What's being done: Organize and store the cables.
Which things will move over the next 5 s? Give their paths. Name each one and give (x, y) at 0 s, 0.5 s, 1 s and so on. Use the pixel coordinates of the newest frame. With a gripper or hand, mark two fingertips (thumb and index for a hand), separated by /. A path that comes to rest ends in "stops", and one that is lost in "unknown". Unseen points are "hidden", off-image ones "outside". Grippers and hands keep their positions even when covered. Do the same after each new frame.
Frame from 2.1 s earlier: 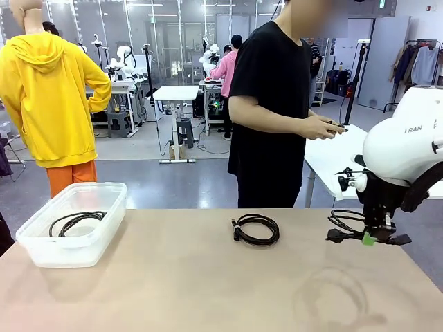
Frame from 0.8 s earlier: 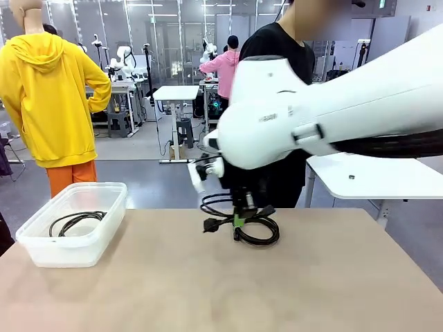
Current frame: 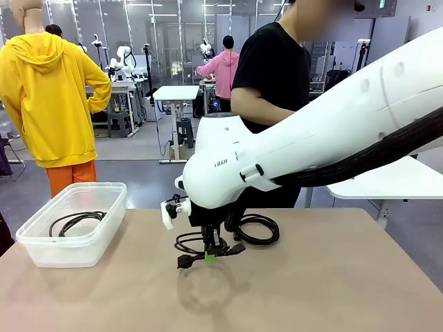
coiled black power cord: (204, 249) (204, 270) (204, 275) stops
coiled black USB extension cable: hidden hidden hidden hidden hidden (332, 138) (319, 134) (312, 135) (310, 135) (311, 135) (327, 126)
hand on the left: outside outside outside outside (337, 155)/(343, 160) (333, 121)/(335, 128) (329, 109)/(330, 116) (327, 114)/(329, 122) (325, 114)/(328, 122) (323, 106)/(327, 116) (329, 107)/(333, 116)
hand on the right: outside outside outside outside outside (331, 117)/(337, 122) (322, 106)/(326, 113) (319, 108)/(324, 114) (319, 111)/(323, 118) (322, 118)/(325, 126) (325, 109)/(331, 113)
robot's left gripper: outside outside outside (29, 228)/(22, 212) (95, 243)/(87, 222) (148, 276)/(141, 249) (180, 277)/(170, 250) (182, 279)/(172, 252) (182, 279)/(172, 252) (201, 298)/(192, 269) (209, 304)/(204, 275)
robot's right gripper: (207, 258)/(208, 263) (206, 275)/(208, 287) (206, 259)/(209, 278) (236, 223)/(239, 245) (314, 207)/(313, 231) (380, 212)/(380, 235) outside outside stops

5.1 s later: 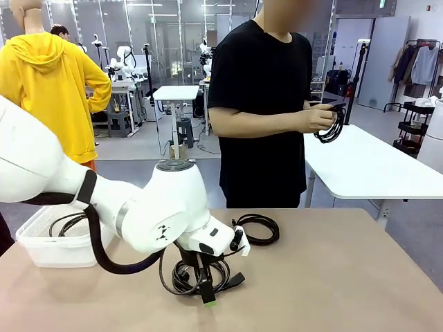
coiled black power cord: (204, 275) (204, 275) (204, 276) (202, 265) (199, 241) (198, 234) (186, 222) (143, 198) (97, 191) (80, 197) (64, 204)
coiled black USB extension cable: (330, 124) (337, 136) (332, 142) (323, 139) (315, 133) (310, 129) (309, 127) (308, 128) (308, 137) (306, 151) (305, 165)
hand on the left: (331, 107)/(334, 116) (329, 124)/(329, 131) (330, 126)/(331, 134) (331, 121)/(334, 130) (328, 114)/(332, 123) (323, 112)/(325, 121) (321, 111)/(325, 118) (320, 113)/(325, 121) (317, 127)/(321, 134) (306, 146)/(308, 154) (295, 165)/(295, 174)
hand on the right: (325, 107)/(332, 111) (333, 118)/(340, 120) (335, 123)/(343, 128) (333, 119)/(340, 125) (328, 113)/(334, 121) (326, 112)/(331, 120) (324, 111)/(330, 118) (321, 110)/(327, 115) (317, 120)/(324, 123) (311, 141)/(318, 142) (305, 161)/(313, 162)
robot's left gripper: (210, 304)/(205, 275) (210, 300)/(210, 298) (209, 300)/(209, 295) (208, 291)/(207, 286) (200, 255)/(200, 249) (199, 256)/(199, 250) (195, 249)/(196, 243) (133, 214)/(136, 208) (70, 201)/(73, 195) (55, 205)/(57, 200) (58, 216)/(59, 211)

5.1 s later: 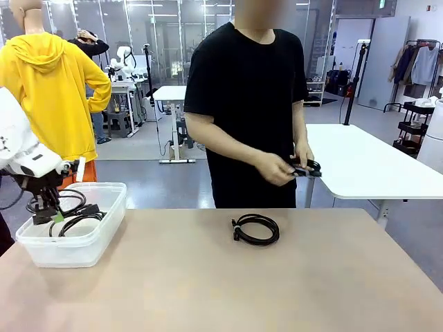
coiled black power cord: (60, 205) (68, 218) (72, 226) stops
coiled black USB extension cable: (305, 167) (318, 217) (330, 258) (336, 275) stops
hand on the left: (293, 169)/(292, 178) (221, 183)/(220, 189) (186, 194)/(184, 200) (200, 204)/(197, 211) (206, 206)/(201, 213) (210, 197)/(206, 203) (214, 188)/(211, 193) (201, 193)/(197, 197) (184, 200)/(179, 203) (169, 204)/(164, 209) (169, 205)/(165, 210)
hand on the right: (304, 165)/(311, 166) (322, 211)/(334, 212) (334, 242)/(353, 247) (323, 224)/(339, 229) (302, 189)/(307, 189) (301, 192)/(304, 195) (299, 196)/(301, 201) (281, 198)/(283, 205) (259, 201)/(262, 208) (239, 205)/(243, 210) (245, 205)/(249, 210)
robot's left gripper: (60, 221)/(61, 217) (70, 235)/(71, 225) (67, 229)/(70, 210) (68, 226)/(70, 206) (68, 227)/(70, 207) (70, 224)/(72, 205) (69, 191)/(67, 176) (60, 202)/(59, 186) stops
robot's right gripper: outside outside outside outside outside outside outside outside outside (434, 201)/(425, 220) (356, 221)/(338, 240)

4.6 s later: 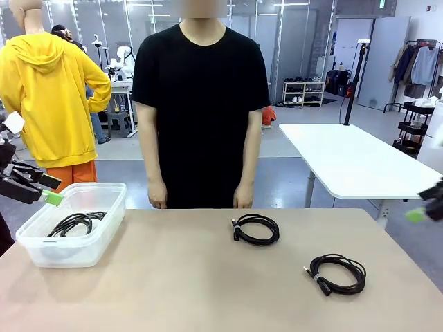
coiled black USB extension cable: (336, 275) (336, 275) (336, 275) (336, 275) (336, 275) (335, 272) (332, 264) (318, 252) (271, 252) (222, 273) (211, 288)
hand on the left: (165, 205)/(161, 210) (170, 205)/(166, 210) (175, 205)/(171, 210) (167, 206)/(163, 211) (159, 206)/(155, 212) stops
hand on the right: (235, 205)/(239, 210) (247, 205)/(251, 210) (259, 205)/(263, 210) (247, 205)/(252, 211) (237, 205)/(242, 211) (236, 205)/(240, 211) (237, 205)/(241, 211) (239, 205)/(243, 211) (239, 205)/(244, 210) outside outside
robot's right gripper: (414, 199)/(402, 218) (351, 227)/(332, 246) (343, 254)/(320, 271) (336, 270)/(314, 284) (325, 278)/(313, 285) (321, 280)/(317, 282) (320, 274)/(316, 276) (306, 251)/(301, 253) (252, 256)/(246, 257) (203, 277)/(197, 279) (194, 294)/(186, 297)

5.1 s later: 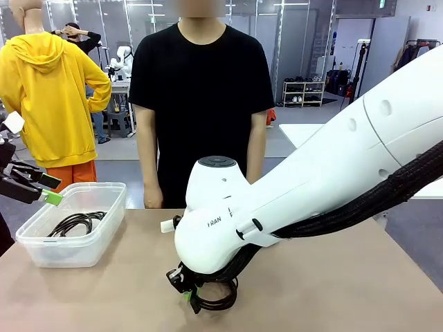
robot's left gripper: (60, 201)/(59, 184) (69, 201)/(69, 184) (96, 194)/(96, 179) (143, 198)/(136, 187) (170, 215)/(153, 208) (192, 238)/(163, 237) (204, 241)/(172, 244) (203, 241)/(172, 243) (209, 255)/(174, 255) (206, 282)/(166, 289) (192, 287)/(154, 297)
robot's right gripper: (200, 292)/(180, 300) (205, 280)/(177, 291) (247, 255)/(218, 266) (325, 213)/(303, 222) (411, 207)/(405, 223) outside outside outside stops

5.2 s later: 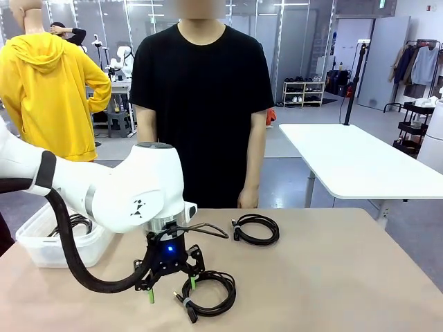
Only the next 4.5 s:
coiled black USB extension cable: (208, 295) (208, 295) (208, 295) (209, 296) (210, 296) (199, 256) (190, 225) (175, 218) (117, 194) (83, 201)
robot's left gripper: (191, 288)/(154, 299) (200, 293)/(165, 307) (185, 305)/(184, 305) (189, 302)/(183, 305) (190, 300)/(185, 302) (175, 240)/(169, 241) (169, 224)/(164, 225) (164, 221)/(159, 222) (86, 183)/(80, 183) (50, 196)/(45, 196)

